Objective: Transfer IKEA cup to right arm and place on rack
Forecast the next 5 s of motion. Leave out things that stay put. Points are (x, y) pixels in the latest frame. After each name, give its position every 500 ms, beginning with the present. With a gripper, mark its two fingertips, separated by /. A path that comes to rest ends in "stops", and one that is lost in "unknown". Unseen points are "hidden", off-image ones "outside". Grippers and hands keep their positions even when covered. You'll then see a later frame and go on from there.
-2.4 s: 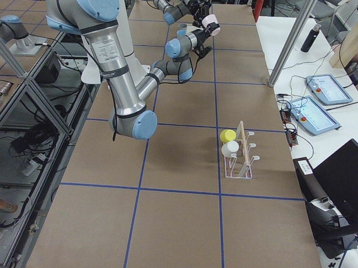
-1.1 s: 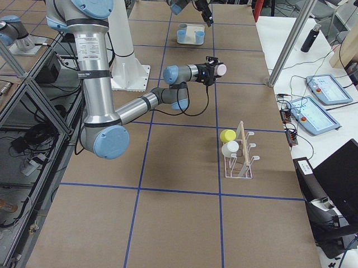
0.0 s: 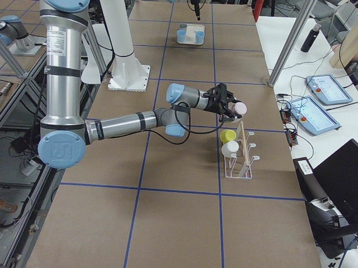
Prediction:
pink cup: (238, 111) (237, 117) (237, 126) (238, 138) (238, 148) (240, 150) (240, 152) (239, 153) (236, 156) (233, 158) (231, 160)
grey cup: (183, 29) (183, 29) (183, 29) (183, 29) (183, 29) (184, 27) (185, 27) (185, 26) (188, 24) (192, 22) (197, 20)
robot's left gripper: (199, 16)/(199, 21) (188, 19)/(188, 24) (184, 23)/(184, 28) (183, 27)/(183, 28) (183, 25)/(183, 26) (185, 23)/(185, 24) (185, 23)/(185, 23) (186, 23)/(185, 23) (186, 23)/(186, 23) (188, 21)/(188, 22) (198, 16)/(198, 16)
robot's right gripper: (241, 104)/(241, 117) (242, 110)/(242, 123) (240, 117)/(241, 130) (241, 129)/(241, 142) (242, 140)/(242, 153) (244, 143)/(244, 156) (243, 142)/(244, 154) (242, 145)/(243, 157) (241, 148)/(242, 160) (242, 143)/(243, 157) (241, 132)/(243, 149)

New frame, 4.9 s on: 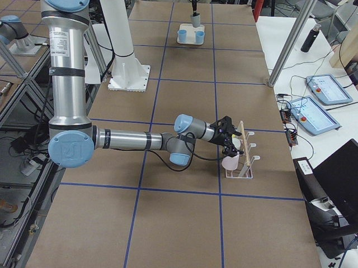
grey cup: (195, 20) (203, 20) (210, 21) (217, 21) (216, 21) (214, 22) (211, 22) (207, 22) (203, 24) stops
robot's left gripper: (195, 17)/(195, 18) (206, 15)/(206, 15) (212, 17)/(212, 17) (214, 19)/(215, 19) (214, 25)/(215, 25) (209, 25)/(210, 25) (205, 25)/(205, 25) (202, 24)/(203, 24) (199, 26)/(199, 26) (197, 26)/(198, 26) (196, 29)/(196, 28)
robot's right gripper: (241, 136)/(243, 153) (240, 116)/(241, 134) (230, 86)/(229, 104) (220, 51)/(216, 67) (211, 32)/(205, 46) (204, 25)/(197, 36) (204, 22)/(197, 33) (205, 23)/(198, 34) (206, 23)/(199, 34) stops

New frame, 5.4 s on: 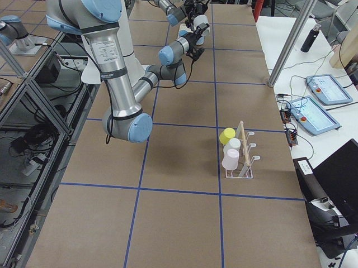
grey cup: (201, 25) (216, 39) (231, 52) (243, 67) (249, 82) (253, 94) (257, 107) (260, 117) (260, 123) (258, 128) (255, 132)
light blue cup: (200, 37) (200, 37) (200, 37) (200, 37) (200, 37) (199, 37) (199, 37) (199, 35) (201, 32) (205, 29) (210, 25)
robot's left gripper: (195, 30)/(200, 23) (204, 29)/(208, 22) (207, 28)/(209, 27) (207, 25)/(207, 28) (203, 27)/(203, 31) (200, 31)/(200, 35) (199, 35)/(199, 35) (199, 33)/(199, 33) (201, 30)/(201, 30) (204, 26)/(204, 26) (207, 23)/(207, 23)
robot's right gripper: (210, 26)/(205, 34) (218, 36)/(216, 48) (234, 48)/(233, 61) (246, 57)/(246, 70) (253, 75)/(253, 87) (260, 85)/(260, 97) (265, 96)/(265, 108) (263, 111)/(262, 123) (264, 116)/(263, 127) (261, 121)/(260, 132) (259, 122)/(258, 133)

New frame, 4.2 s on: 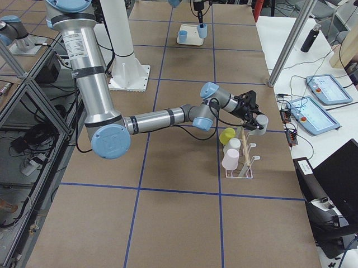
grey cup: (260, 125) (257, 129) (254, 133) (252, 138) stops
light blue cup: (202, 31) (207, 28) (211, 24) (216, 21) (218, 22) (220, 22) (221, 17) (221, 14) (217, 15) (213, 15) (211, 15)
robot's left gripper: (202, 28)/(202, 29) (205, 25)/(205, 25) (209, 22)/(209, 22) (214, 20)/(214, 19) (215, 21)/(216, 21) (216, 24)/(217, 24) (218, 20)/(218, 20) (217, 18)/(217, 17) (214, 19)/(214, 18) (209, 20)/(209, 19) (206, 19)/(206, 19)
robot's right gripper: (264, 117)/(263, 128) (260, 123)/(260, 134) (258, 121)/(258, 133) (257, 106)/(257, 122) (247, 78)/(246, 96) (231, 39)/(226, 58) (220, 21)/(213, 37) (219, 17)/(210, 30) (219, 15)/(209, 28) stops

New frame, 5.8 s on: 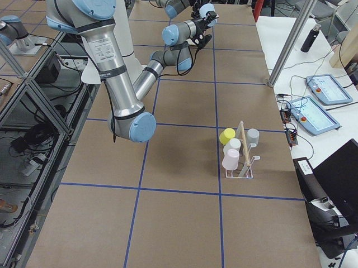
light blue cup: (208, 15) (210, 23) (221, 44) (233, 62) (246, 79) (254, 91) (259, 101) (262, 111) (262, 124) (262, 136) (259, 141)
light blue cup: hidden hidden (182, 36) (182, 36) (182, 36) (182, 36) (182, 36) (183, 35) (186, 33) (188, 31) (192, 28)
robot's left gripper: (205, 20)/(205, 19) (199, 23)/(206, 11) (203, 23)/(207, 18) (200, 21)/(201, 22) (191, 23)/(193, 26) (184, 27)/(185, 31) (181, 30)/(182, 34) (182, 34)/(182, 35) (185, 30)/(185, 30) (187, 28)/(187, 28) (189, 27)/(189, 27)
robot's right gripper: (218, 16)/(211, 25) (219, 20)/(213, 30) (225, 38)/(222, 50) (242, 59)/(241, 72) (255, 77)/(255, 90) (260, 84)/(260, 97) (266, 93)/(266, 106) (272, 111)/(272, 123) (271, 123)/(271, 136) (270, 129)/(270, 141) (268, 134)/(268, 146)

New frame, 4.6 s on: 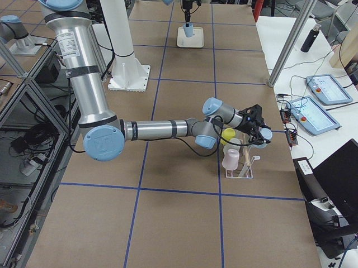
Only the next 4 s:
light blue cup: (262, 138) (259, 142) (255, 145) (252, 149) stops
light blue cup: (189, 30) (193, 27) (197, 24) (209, 19) (219, 19) (222, 23) (223, 28) (219, 25) (215, 23)
robot's left gripper: (188, 28)/(188, 28) (189, 27)/(189, 27) (196, 22)/(196, 22) (206, 18)/(207, 18) (216, 18)/(217, 18) (219, 28)/(219, 28) (218, 31)/(219, 31) (215, 27)/(216, 27) (210, 26)/(211, 25)
robot's right gripper: (270, 130)/(270, 141) (268, 134)/(267, 146) (264, 135)/(264, 147) (263, 122)/(264, 139) (257, 91)/(257, 109) (239, 55)/(235, 73) (224, 31)/(218, 47) (214, 24)/(208, 39) (214, 21)/(207, 34)

